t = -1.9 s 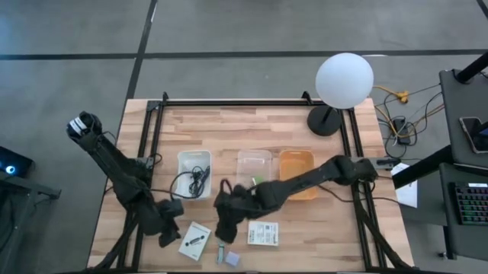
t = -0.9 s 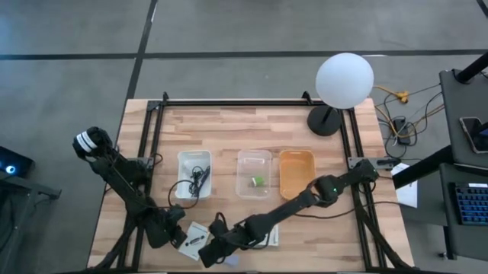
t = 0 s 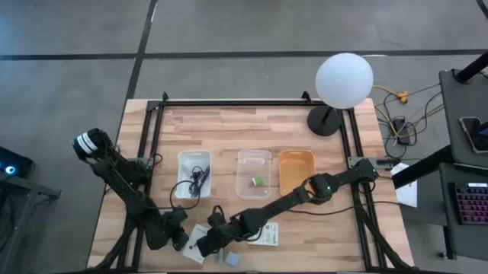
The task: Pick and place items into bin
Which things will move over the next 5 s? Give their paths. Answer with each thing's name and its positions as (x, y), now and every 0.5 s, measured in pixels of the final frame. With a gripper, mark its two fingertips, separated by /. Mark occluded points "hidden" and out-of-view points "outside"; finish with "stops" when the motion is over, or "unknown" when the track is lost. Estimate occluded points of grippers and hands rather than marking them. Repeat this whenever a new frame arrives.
white product box with adapter picture: (198, 244) (205, 244) (202, 246) (198, 248) (197, 251) (197, 253) (197, 253) (197, 253) (191, 254) (185, 257) (191, 261)
robot's left gripper: (189, 239)/(189, 239) (202, 241)/(202, 241) (200, 236)/(200, 237) (197, 237)/(198, 238) (195, 244)/(196, 246) (184, 244)/(185, 246) (183, 253)/(183, 255) (185, 247)/(186, 249) (186, 251)/(187, 252) (183, 250)/(183, 251) (183, 247)/(184, 248)

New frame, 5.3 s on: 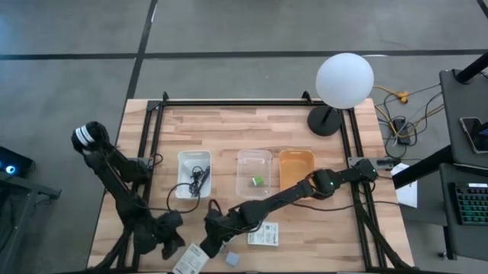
white product box with adapter picture: (191, 262) (192, 261) (191, 249) (187, 233) (185, 228) (185, 228) (185, 228) (184, 229) (185, 231) (189, 229) (191, 228)
robot's left gripper: (184, 244)/(185, 245) (188, 262)/(188, 264) (196, 245)/(196, 247) (190, 221)/(191, 222) (178, 217)/(179, 218) (179, 219)/(180, 220) (178, 218)/(179, 220) (177, 219)/(178, 220) (179, 222)/(180, 223) (187, 218)/(188, 220) (191, 216)/(192, 217)
robot's right gripper: (208, 245)/(214, 238) (210, 245)/(216, 238) (211, 245)/(217, 238) (214, 245)/(216, 235) (206, 237)/(208, 227) (204, 242)/(205, 231) (203, 229)/(209, 222) (201, 228)/(208, 225) (199, 226)/(206, 225) (200, 228)/(208, 227) (202, 231)/(208, 230)

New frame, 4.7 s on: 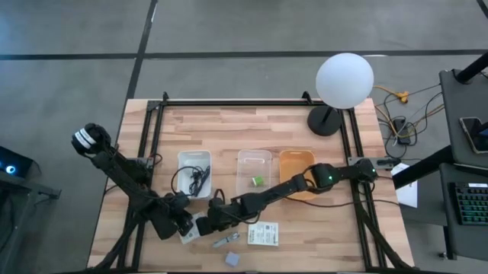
robot's left gripper: (191, 215)/(191, 217) (192, 216)/(193, 218) (189, 216)/(190, 217) (184, 211)/(184, 213) (179, 217)/(180, 218) (179, 216)/(182, 223) (180, 219)/(183, 230) (178, 218)/(179, 230) (178, 207)/(175, 220) (177, 216)/(180, 228) (184, 218)/(189, 230)
robot's right gripper: (201, 231)/(209, 229) (204, 232)/(206, 231) (199, 228)/(199, 228) (202, 222)/(202, 222) (202, 220)/(202, 220) (202, 220)/(202, 220) (201, 219)/(201, 219) (200, 219)/(200, 219) stops

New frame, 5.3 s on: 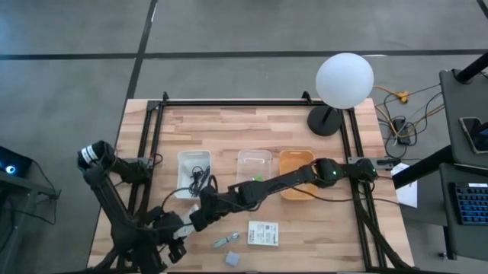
white product box with adapter picture: (187, 222) (187, 222) (187, 222) (188, 221) (189, 220) (190, 218) (190, 218) (191, 218) (194, 217) (197, 217) (200, 217)
robot's left gripper: (180, 225)/(187, 236) (180, 225)/(190, 234) (183, 224)/(193, 232) (183, 213)/(193, 220) (177, 215)/(177, 215) (177, 211)/(177, 211) (173, 205)/(173, 205) (182, 217)/(182, 217) (186, 219)/(186, 219) (193, 217)/(193, 217) (196, 214)/(197, 215)
robot's right gripper: (197, 218)/(197, 218) (196, 218)/(196, 218) (195, 218)/(195, 218) (194, 218)/(194, 218) (205, 232)/(205, 232) (208, 239)/(208, 239) (206, 236)/(206, 236) (203, 230)/(203, 230) (206, 226)/(206, 226) (209, 226)/(209, 225) (206, 220)/(206, 220)

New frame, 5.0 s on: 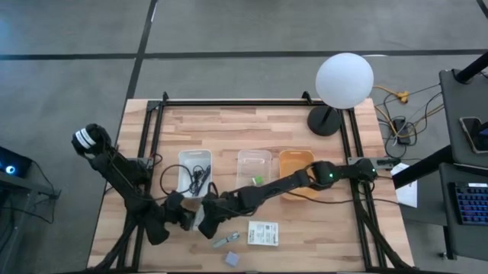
white product box with adapter picture: (200, 217) (203, 216) (204, 216) (206, 216) (205, 217) (205, 217) (205, 218) (205, 218) (205, 217) (207, 216) (216, 213)
robot's right gripper: (206, 220)/(206, 220) (209, 221)/(209, 221) (210, 219)/(210, 218) (211, 219)/(212, 217) (209, 221)/(213, 215) (210, 221)/(214, 214) (214, 214)/(211, 204) (211, 214)/(207, 205) (209, 214)/(203, 207) (211, 219)/(204, 212) (217, 208)/(215, 205)

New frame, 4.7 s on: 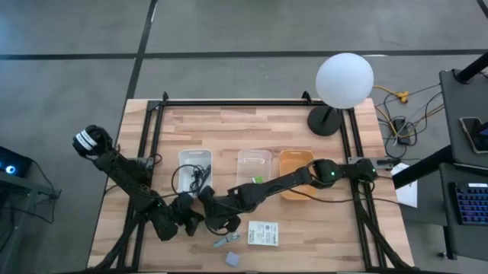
white product box with adapter picture: (207, 216) (222, 211) (243, 198) (265, 184) (288, 169) (293, 168) (295, 171) stops
robot's left gripper: (203, 217)/(204, 218) (202, 219)/(203, 220) (201, 221)/(202, 222) (201, 220)/(202, 221) (202, 221)/(202, 222) (202, 221)/(202, 222) (202, 221)/(203, 222) (229, 220)/(230, 221) (258, 221)/(258, 221) (255, 224)/(255, 224) (253, 223)/(253, 223)
robot's right gripper: (211, 217)/(205, 210) (221, 210)/(220, 209) (263, 204)/(264, 203) (288, 188)/(289, 188) (286, 175)/(287, 176) (296, 178)/(304, 181) (287, 217)/(292, 210) (294, 248)/(296, 245) (285, 256)/(285, 256) (276, 252)/(276, 252) (278, 249)/(278, 249)

